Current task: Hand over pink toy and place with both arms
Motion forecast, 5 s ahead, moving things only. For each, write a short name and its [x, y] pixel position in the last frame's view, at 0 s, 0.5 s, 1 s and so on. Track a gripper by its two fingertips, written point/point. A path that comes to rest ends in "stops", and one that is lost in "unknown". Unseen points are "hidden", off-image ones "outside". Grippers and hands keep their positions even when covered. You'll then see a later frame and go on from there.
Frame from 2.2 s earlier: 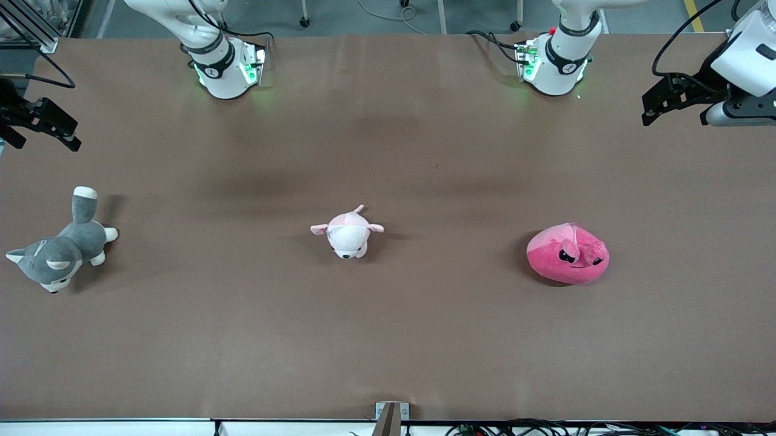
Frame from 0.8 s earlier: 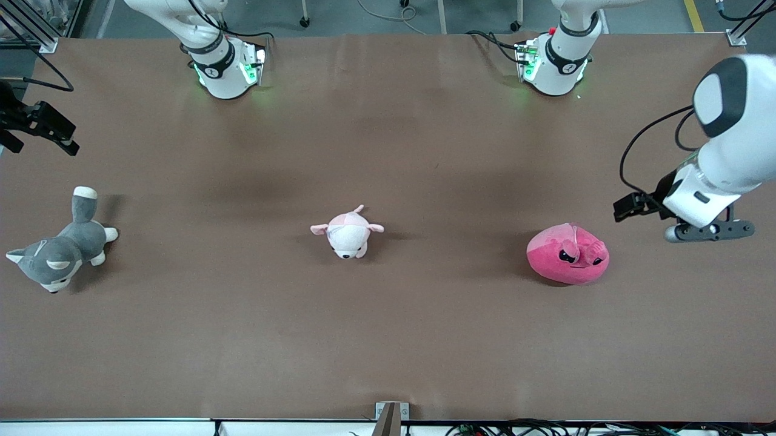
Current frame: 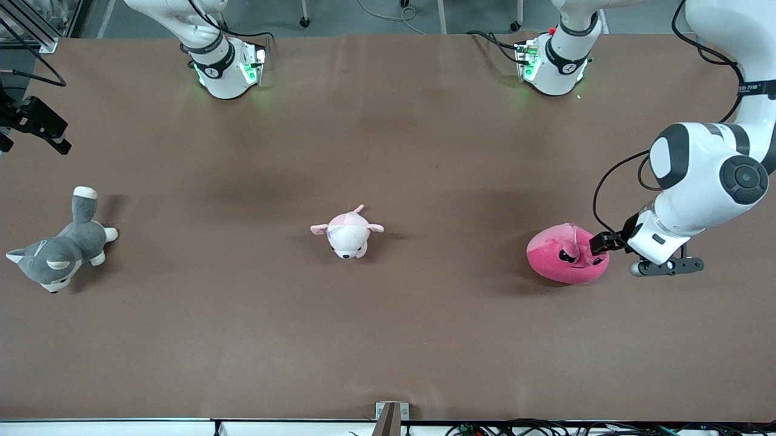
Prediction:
round bright pink plush toy: [567, 253] [567, 254] [545, 257] [490, 252] [415, 212] [357, 191] [299, 170] [276, 162] stops
robot's left gripper: [594, 252]/[626, 250] [595, 254]/[606, 253] [588, 260]/[592, 260] [518, 241]/[522, 241] [412, 185]/[416, 184] [335, 142]/[339, 141] [288, 142]/[292, 142] [276, 135]/[279, 134] stops
robot's right gripper: [12, 148]/[66, 151] [13, 151]/[67, 154] [21, 145]/[73, 148] [28, 141]/[78, 144] [36, 146]/[85, 147] [75, 144]/[118, 140] [136, 151]/[168, 143] [184, 158]/[208, 148] [210, 154]/[234, 143] [222, 151]/[246, 139] [224, 146]/[248, 135]

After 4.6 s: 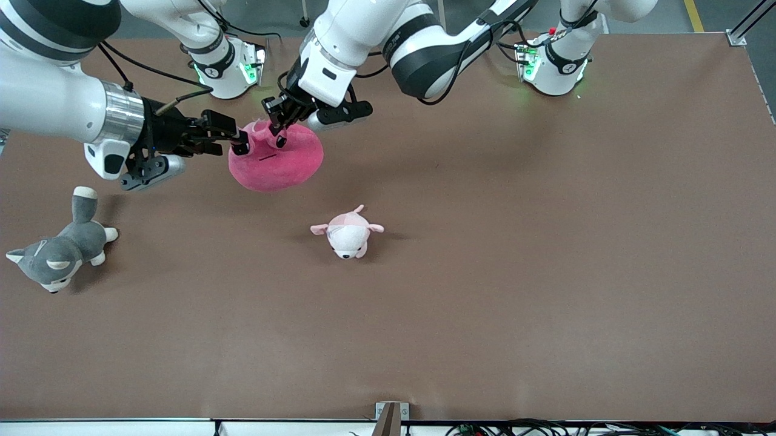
round bright pink plush toy: [275, 156] [277, 156] [278, 156] [279, 156] [273, 156] [243, 166] [214, 199] [196, 224] [196, 236] [199, 242] [205, 245]
robot's left gripper: [273, 131]/[276, 130] [273, 131]/[276, 130] [273, 132]/[276, 131] [273, 132]/[276, 131] [272, 133]/[279, 132] [313, 167]/[346, 154] [448, 207]/[489, 189] [547, 219]/[591, 201] [633, 189]/[687, 182] [654, 146]/[708, 146] [642, 131]/[694, 132]
robot's right gripper: [223, 149]/[247, 138] [224, 146]/[248, 135] [229, 146]/[252, 135] [240, 141]/[248, 138] [241, 138]/[245, 136] [222, 141]/[226, 140] [175, 175]/[177, 174] [167, 210]/[169, 209] [165, 224]/[166, 223] [166, 231]/[168, 230] [174, 235]/[175, 234]

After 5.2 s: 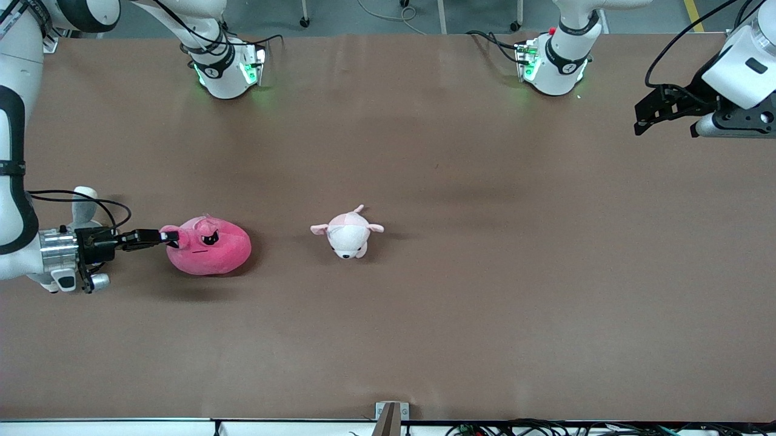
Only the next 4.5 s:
robot's right gripper: [176, 236]/[177, 235] [178, 236]/[179, 235] [179, 240]/[180, 239] [148, 249]/[159, 243] [89, 234]/[117, 224] [50, 199]/[99, 196] [8, 199]/[61, 200] [13, 183]/[65, 184] [22, 175]/[73, 176] [27, 171]/[77, 172]

